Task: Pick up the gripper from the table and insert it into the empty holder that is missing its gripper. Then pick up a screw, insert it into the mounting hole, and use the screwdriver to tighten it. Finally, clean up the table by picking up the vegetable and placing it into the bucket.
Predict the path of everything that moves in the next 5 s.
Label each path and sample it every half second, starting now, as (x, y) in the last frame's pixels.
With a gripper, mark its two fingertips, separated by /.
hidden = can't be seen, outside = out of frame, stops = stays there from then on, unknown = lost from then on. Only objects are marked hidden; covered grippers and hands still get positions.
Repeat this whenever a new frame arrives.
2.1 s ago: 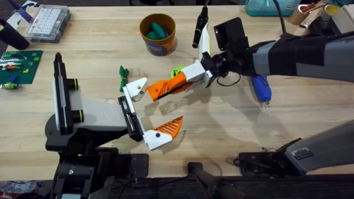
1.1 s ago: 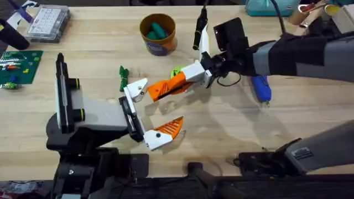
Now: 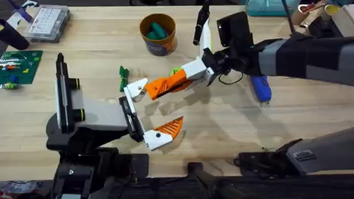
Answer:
robot's right gripper: (169, 87)/(169, 87) (168, 88)/(168, 88) (167, 90)/(167, 90) (167, 91)/(167, 91) (166, 90)/(166, 90) (164, 86)/(164, 86) stops

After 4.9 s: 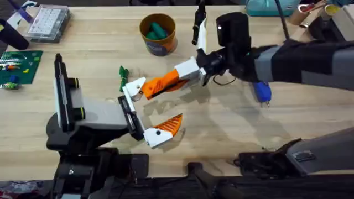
orange gripper finger piece: (157, 87) (156, 87) (153, 88) (150, 89) stops
robot's right gripper: (164, 86)/(164, 86) (162, 85)/(162, 85) (158, 88)/(158, 88) (154, 89)/(154, 89) (153, 89)/(153, 89) (152, 88)/(152, 88) (151, 88)/(151, 88) stops

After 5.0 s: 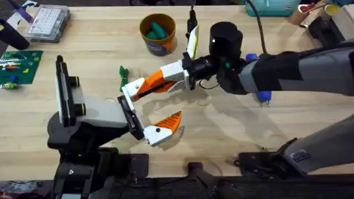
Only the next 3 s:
robot's right gripper: (150, 85)/(150, 85) (145, 74)/(155, 90) (145, 73)/(155, 90) (158, 57)/(165, 76) (185, 43)/(193, 63) (198, 44)/(219, 49) (191, 55)/(214, 42)

